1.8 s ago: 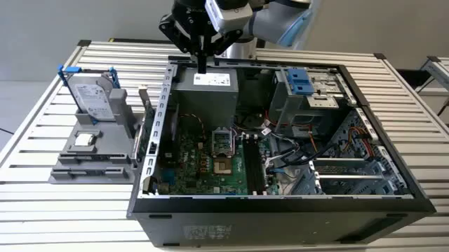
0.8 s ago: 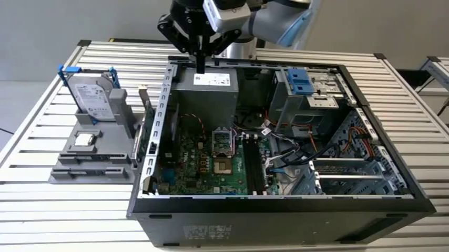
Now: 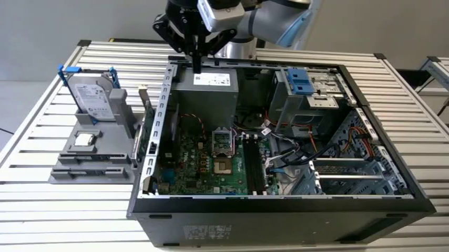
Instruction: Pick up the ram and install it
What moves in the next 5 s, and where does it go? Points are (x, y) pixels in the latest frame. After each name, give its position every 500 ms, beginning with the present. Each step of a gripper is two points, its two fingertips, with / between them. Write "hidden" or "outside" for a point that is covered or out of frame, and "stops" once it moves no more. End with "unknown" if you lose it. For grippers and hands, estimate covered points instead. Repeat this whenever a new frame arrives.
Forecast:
gripper: (198, 70)/(198, 70) (196, 70)/(196, 70) (194, 70)/(194, 70) (192, 70)/(192, 70) (190, 70)/(190, 70) (187, 70)/(187, 70) (185, 70)/(185, 70) (181, 70)/(181, 70) (178, 70)/(178, 70) (175, 70)/(175, 70) (172, 70)/(172, 70)

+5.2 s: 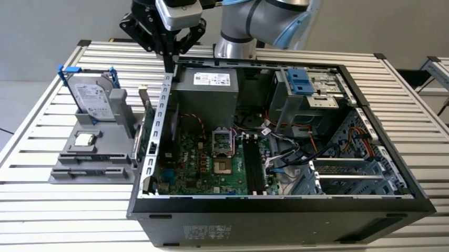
gripper: (171, 70)/(171, 70) (169, 70)/(169, 70) (166, 69)/(166, 69) (162, 69)/(162, 69) (158, 69)/(158, 69) (153, 69)/(153, 69) (148, 69)/(148, 69) (144, 69)/(144, 69) (139, 69)/(139, 69) (135, 69)/(135, 69) (131, 68)/(131, 68)

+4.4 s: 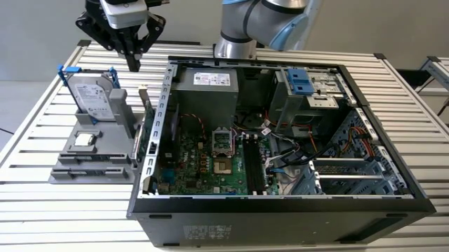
gripper: (136, 69)/(136, 69) (132, 68)/(132, 68) (127, 68)/(127, 68) (123, 68)/(123, 68) (118, 68)/(118, 68) (114, 68)/(114, 68) (109, 68)/(109, 68) (104, 68)/(104, 68) (100, 68)/(100, 68) (95, 67)/(95, 67) (90, 67)/(90, 67)

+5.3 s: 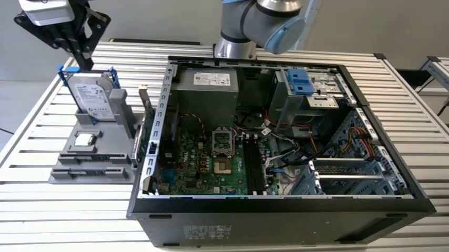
gripper: (88, 67)/(88, 67) (85, 67)/(85, 67) (82, 67)/(82, 67) (79, 67)/(79, 67) (76, 67)/(76, 67) (76, 67)/(76, 67) (76, 67)/(76, 67) stops

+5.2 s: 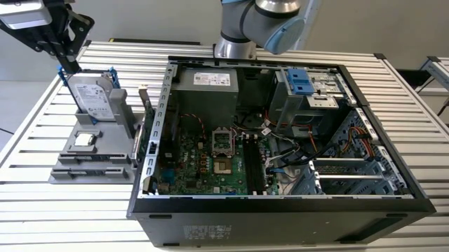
gripper: (74, 70)/(74, 70) (74, 71)/(74, 71) (73, 72)/(73, 72) (72, 73)/(72, 73) (71, 74)/(71, 74) (70, 76)/(70, 76) (70, 77)/(70, 77) (69, 77)/(69, 77) (69, 78)/(69, 78) stops

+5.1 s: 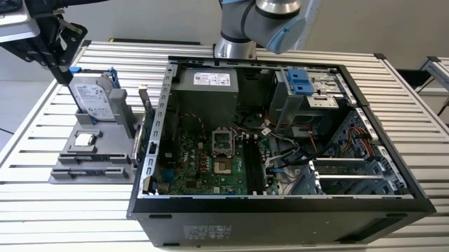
gripper: (67, 81)/(67, 81) (65, 83)/(65, 83) (62, 86)/(62, 86) (60, 88)/(60, 88) (58, 91)/(58, 91) (56, 94)/(56, 94) (54, 97)/(54, 97) (52, 99)/(52, 99) (49, 102)/(49, 102) stops

